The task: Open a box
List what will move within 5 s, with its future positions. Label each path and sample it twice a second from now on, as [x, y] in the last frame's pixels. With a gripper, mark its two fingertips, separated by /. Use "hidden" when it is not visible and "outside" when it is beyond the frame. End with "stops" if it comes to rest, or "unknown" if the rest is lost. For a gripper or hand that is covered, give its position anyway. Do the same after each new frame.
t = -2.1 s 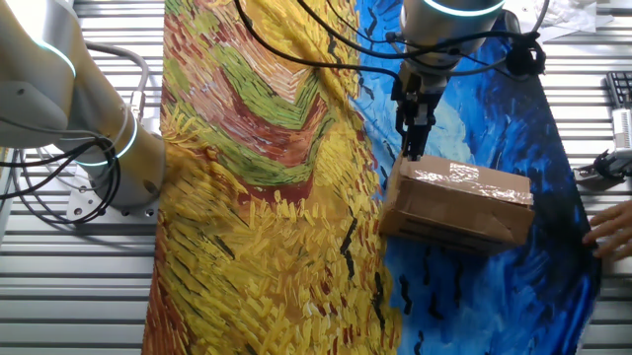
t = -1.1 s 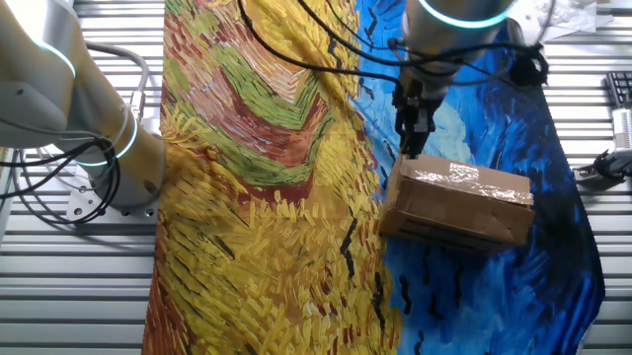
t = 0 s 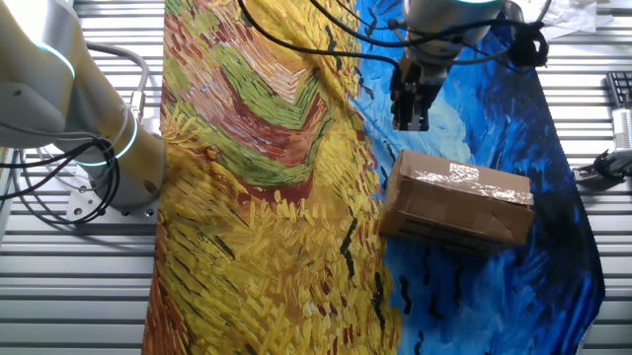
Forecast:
gripper: [398, 124]/[398, 124] [399, 122]/[399, 122] [401, 118]/[401, 118] [402, 117]/[402, 117] [401, 116]/[401, 116] [402, 116]/[402, 116] [402, 115]/[402, 115] [403, 114]/[403, 114] [415, 131]/[415, 131] [430, 141]/[430, 141] [435, 153]/[435, 153]

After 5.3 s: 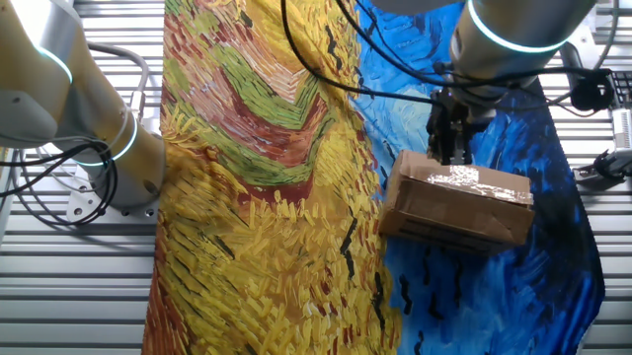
gripper: [434, 153]/[434, 153] [435, 153]/[435, 153] [436, 152]/[436, 152] [448, 168]/[448, 168] [468, 176]/[468, 176] [469, 175]/[469, 175] [467, 180]/[467, 180] [465, 186]/[465, 186] [464, 188]/[464, 188] [460, 196]/[460, 196] [455, 204]/[455, 204]

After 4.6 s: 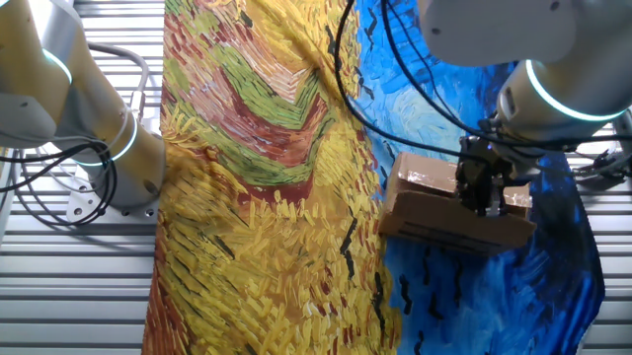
gripper: [459, 198]/[459, 198] [454, 206]/[454, 206] [449, 212]/[449, 212] [445, 219]/[445, 219] [447, 225]/[447, 225] [449, 227]/[449, 227] [449, 222]/[450, 234] [458, 226]/[459, 238] [465, 222]/[465, 234] [465, 218]/[466, 241] [466, 222]/[468, 247]

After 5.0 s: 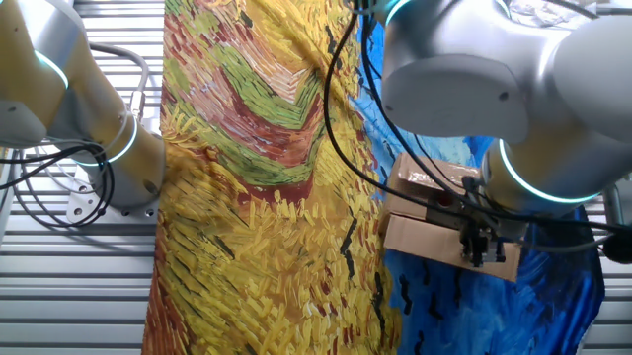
gripper: [466, 222]/[468, 247] [469, 225]/[470, 249] [470, 224]/[471, 248] [471, 227]/[472, 251] [471, 229]/[472, 252] [471, 234]/[472, 246] [472, 238]/[472, 240] [472, 238]/[472, 240] [471, 233]/[471, 240] [466, 215]/[468, 240] [465, 197]/[467, 245]

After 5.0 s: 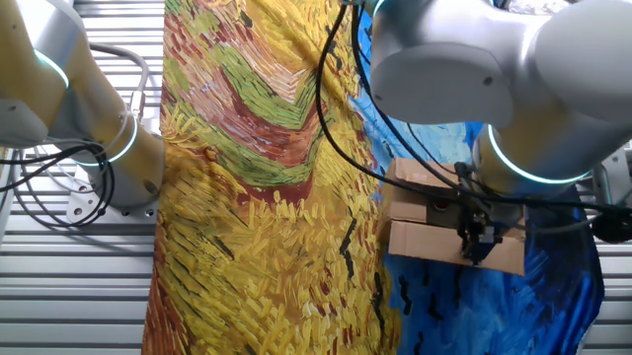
gripper: [464, 198]/[467, 246] [473, 189]/[475, 237] [477, 180]/[478, 226] [480, 179]/[480, 214] stops

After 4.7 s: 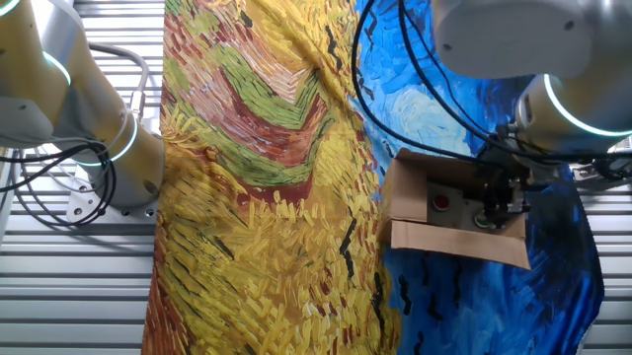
gripper: [480, 176]/[484, 211] [480, 174]/[484, 210] [480, 159]/[483, 194] [474, 150]/[476, 184] [474, 142]/[475, 175] [472, 138]/[472, 170] [464, 142]/[463, 174] [458, 143]/[457, 174] [456, 147]/[455, 178] [454, 157]/[453, 172] [453, 165]/[453, 167]

